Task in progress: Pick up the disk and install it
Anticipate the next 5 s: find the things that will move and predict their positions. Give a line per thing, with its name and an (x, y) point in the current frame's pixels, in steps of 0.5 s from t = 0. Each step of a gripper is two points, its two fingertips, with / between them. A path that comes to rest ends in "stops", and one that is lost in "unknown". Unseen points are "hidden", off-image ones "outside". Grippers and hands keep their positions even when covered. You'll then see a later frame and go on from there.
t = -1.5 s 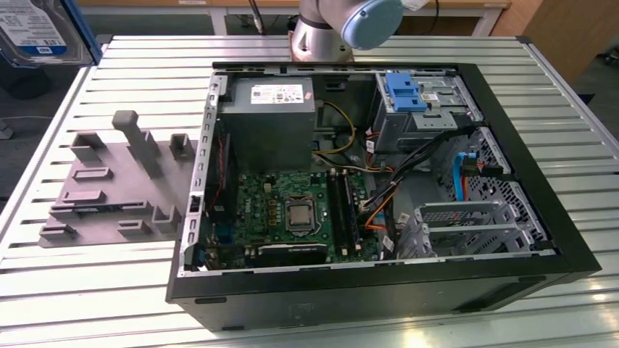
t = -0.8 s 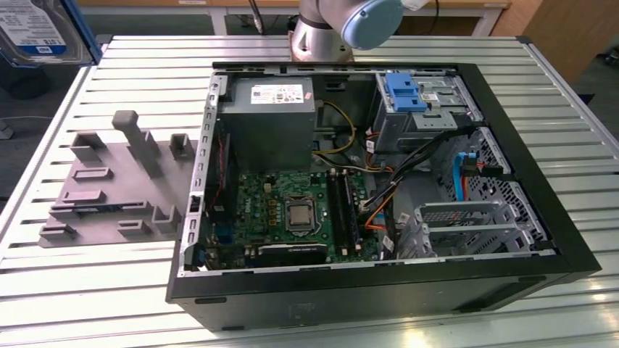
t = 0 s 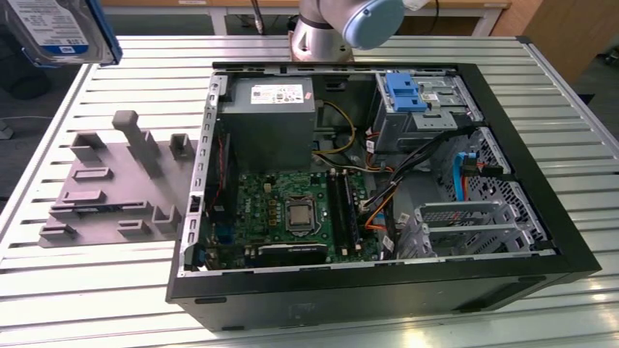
hard disk in blue caddy: (56, 12) (61, 12) (66, 12) (71, 12) (77, 13) (83, 13) (89, 14) (95, 14) (96, 15) (94, 19) (95, 21)

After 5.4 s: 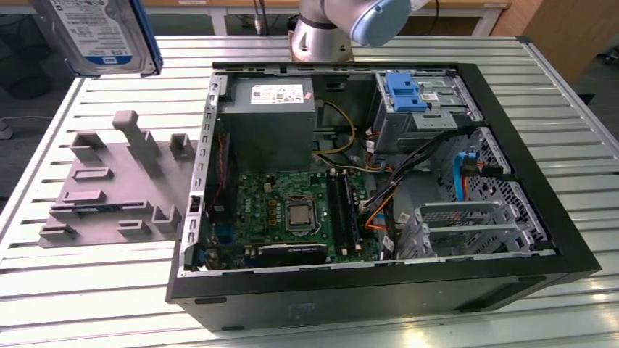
hard disk in blue caddy: (99, 21) (113, 21) (125, 21) (138, 20) (143, 20) (144, 22) (142, 28) (145, 29) (151, 30) (162, 30) (169, 30)
gripper: outside outside outside outside outside outside outside/(89, 1) outside/(89, 3) outside/(101, 3) outside/(112, 4) outside/(121, 4)

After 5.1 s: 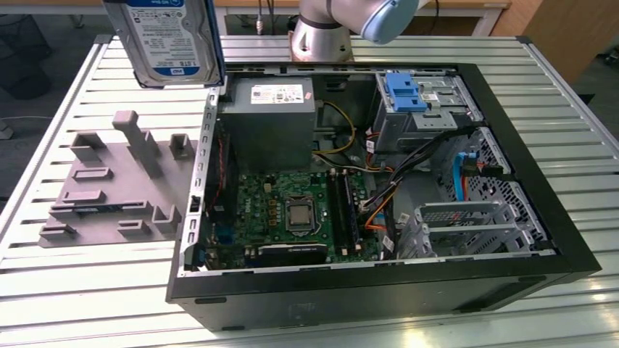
hard disk in blue caddy: (170, 30) (172, 30) (174, 31) (176, 32) (179, 34) (181, 36) (186, 37) (193, 37) stops
gripper: outside/(122, 4) outside/(124, 3) outside/(124, 4) outside/(124, 5) outside/(121, 11) outside/(131, 12) outside/(142, 12) outside/(147, 12) stops

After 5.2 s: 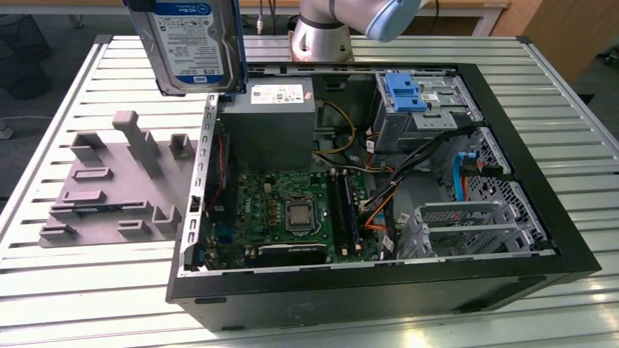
hard disk in blue caddy: (194, 37) (194, 37) (195, 37) (195, 37) (197, 37) (199, 37) (201, 37) (210, 37) (224, 36) (235, 35) (242, 35)
gripper: outside/(148, 12) outside/(148, 12) outside/(148, 12) outside/(149, 12) outside/(149, 12) outside/(151, 12) outside/(156, 12) outside/(168, 12) outside/(185, 12) outside/(200, 11) outside/(202, 11)

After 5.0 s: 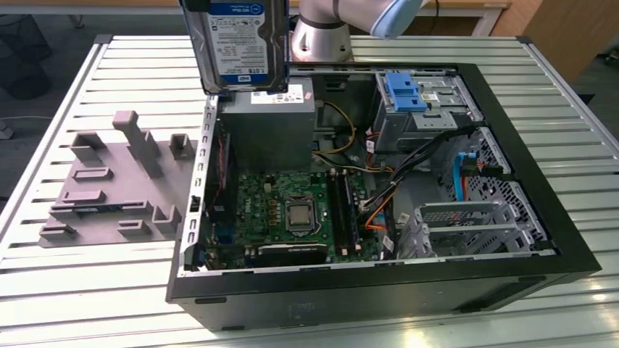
hard disk in blue caddy: (242, 35) (241, 38) (240, 45) (247, 48) (258, 48) (263, 48) (267, 48) (267, 51) (268, 54) (271, 54) (280, 54)
gripper: outside/(202, 11) (204, 3)/(201, 15) (203, 10)/(200, 23) (209, 12)/(206, 25) (223, 12)/(221, 25) (231, 12)/(229, 25) (231, 12)/(229, 25) (231, 16)/(229, 29) (231, 18)/(229, 31) (236, 18)/(235, 31) (247, 18)/(247, 31)

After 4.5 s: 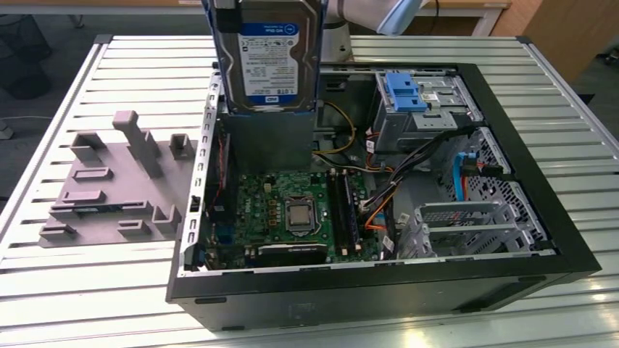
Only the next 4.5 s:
hard disk in blue caddy: (271, 54) (280, 54) (286, 53) (287, 53) (287, 53) (289, 53) (293, 54) (301, 56) (310, 57) (320, 58)
gripper: (236, 18)/(235, 31) (247, 18)/(247, 31) (251, 18)/(250, 31) (251, 18)/(251, 31) (251, 18)/(251, 31) (252, 18)/(252, 31) (256, 19)/(256, 33) (265, 22)/(265, 36) (276, 23)/(277, 37) (287, 23)/(289, 37)

